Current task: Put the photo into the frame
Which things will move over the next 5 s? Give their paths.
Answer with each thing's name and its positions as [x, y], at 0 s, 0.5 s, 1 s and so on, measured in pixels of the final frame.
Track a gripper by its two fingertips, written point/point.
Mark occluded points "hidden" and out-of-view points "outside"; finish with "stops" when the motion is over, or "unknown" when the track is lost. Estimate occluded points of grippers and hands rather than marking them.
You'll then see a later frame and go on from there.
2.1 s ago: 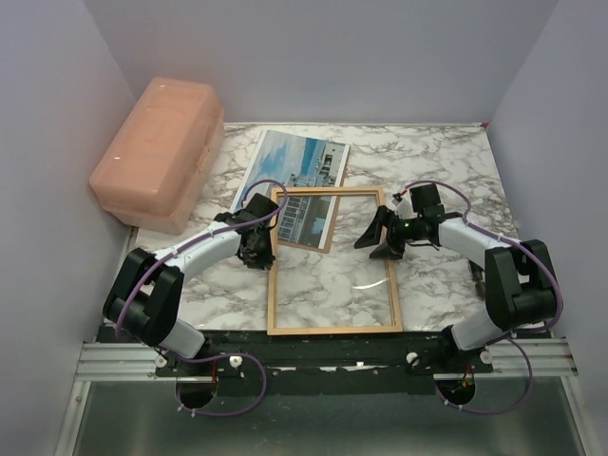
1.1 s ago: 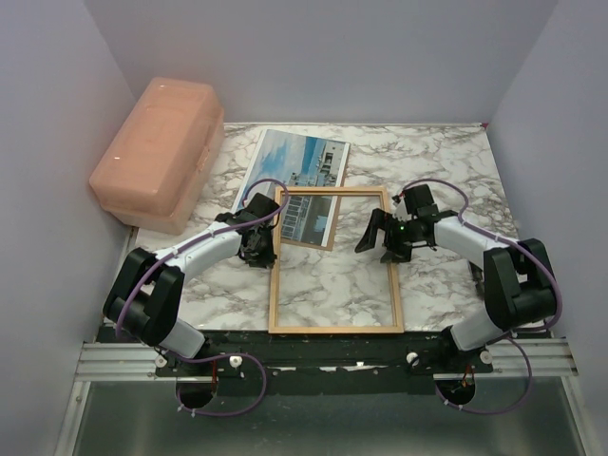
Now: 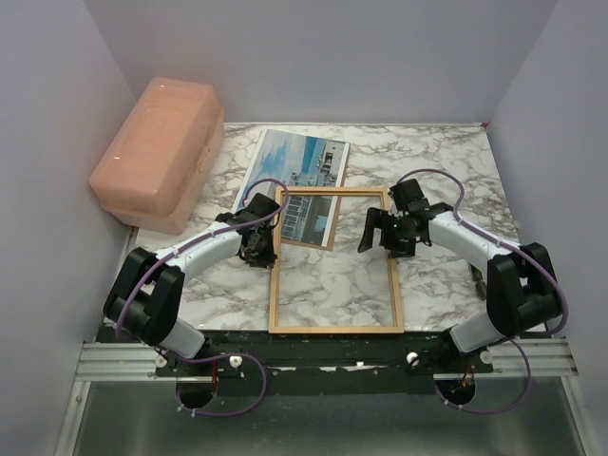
robot's left gripper: [266, 265]/[271, 264] [266, 265]/[271, 264] [266, 265]/[271, 264] [266, 265]/[271, 264] [266, 265]/[271, 264] [266, 265]/[271, 264] [264, 264]/[269, 263] [267, 264]/[269, 263] [268, 263]/[286, 263] [281, 255]/[301, 254] [279, 253]/[304, 252]
robot's right gripper: [359, 249]/[388, 256] [364, 253]/[395, 257] [367, 251]/[398, 255] [368, 247]/[394, 255] [366, 251]/[392, 259] [362, 249]/[386, 257] [351, 245]/[372, 254] [357, 243]/[380, 253] [378, 244]/[403, 256] [377, 252]/[401, 263] [374, 250]/[397, 261]

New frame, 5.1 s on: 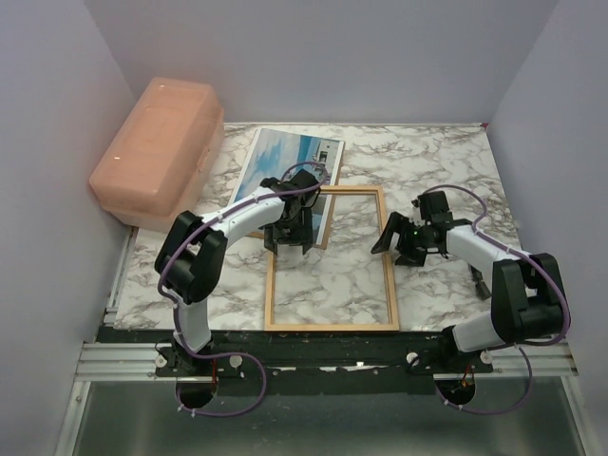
robot's left gripper: [278, 252]/[303, 252] [274, 260]/[299, 260] [276, 260]/[301, 261] [282, 257]/[309, 258] [274, 263]/[301, 265] [300, 264]/[325, 264] [302, 264]/[327, 264] [290, 252]/[315, 251] [246, 258]/[268, 252] [257, 265]/[267, 262] [269, 269]/[282, 267]
robot's right gripper: [373, 250]/[396, 262] [371, 251]/[392, 263] [370, 250]/[392, 263] [368, 250]/[389, 262] [368, 250]/[389, 262] [365, 254]/[383, 266] [374, 257]/[380, 261] [377, 254]/[377, 254] [378, 233]/[378, 233] [377, 230]/[377, 230] [375, 223]/[375, 223]

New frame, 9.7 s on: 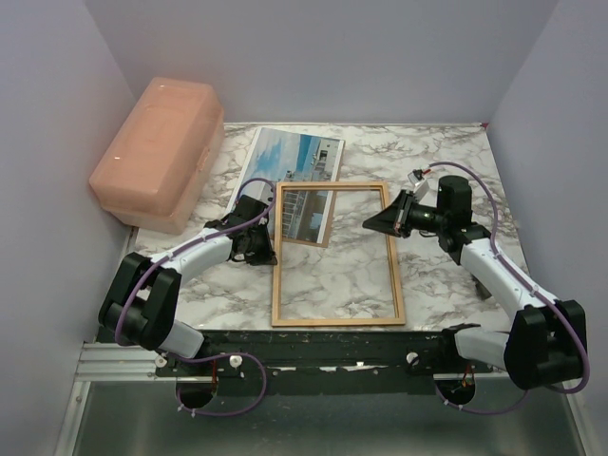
robot's right gripper: [364, 224]/[364, 224] [375, 238]/[376, 238] [372, 244]/[372, 244] [367, 239]/[367, 239] [366, 239]/[366, 239] [367, 241]/[367, 241] [367, 235]/[367, 235] [367, 229]/[367, 229] stops

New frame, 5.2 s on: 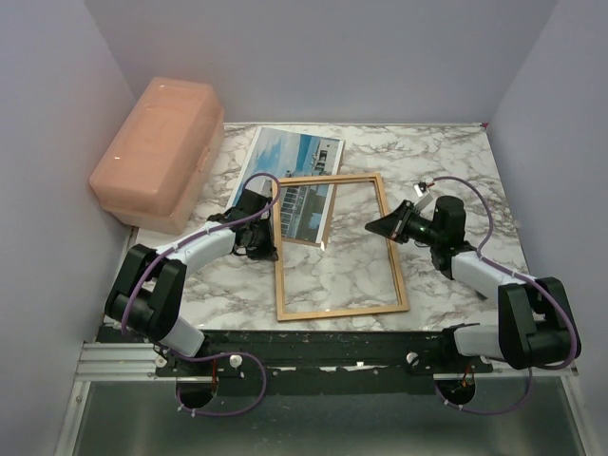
robot's right gripper: [366, 226]/[366, 226] [366, 223]/[366, 223] [365, 225]/[365, 225] [367, 227]/[367, 227] [365, 230]/[365, 230] [360, 236]/[371, 242] [359, 242]/[374, 251] [363, 239]/[364, 240] [364, 239]/[364, 239] [364, 242]/[364, 242] [360, 240]/[371, 248]

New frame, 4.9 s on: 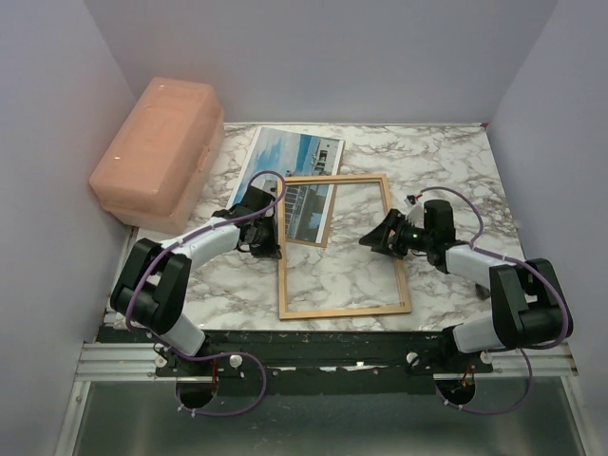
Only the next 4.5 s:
wooden picture frame: [339, 245] [340, 245] [342, 246] [344, 247] [344, 247] [345, 247] [356, 253] [375, 251] [386, 248] [397, 244]
clear pane: [338, 245] [340, 245] [342, 246] [344, 247] [344, 247] [345, 247] [356, 253] [375, 251] [386, 248] [397, 244]
robot's left gripper: [279, 256]/[279, 256] [280, 256]/[280, 256] [280, 256]/[281, 255] [283, 255]/[283, 255] [283, 255]/[284, 255] [283, 255]/[285, 254] [296, 266]/[307, 265] [316, 267]/[327, 267] [316, 264]/[328, 264] [334, 254]/[346, 255]
robot's right gripper: [360, 240]/[371, 248] [361, 241]/[380, 251] [364, 246]/[389, 255] [371, 248]/[397, 256] [378, 245]/[407, 254] [382, 246]/[410, 256] [390, 252]/[417, 266] [411, 245]/[439, 262] [414, 248]/[441, 268] [425, 222]/[451, 244]

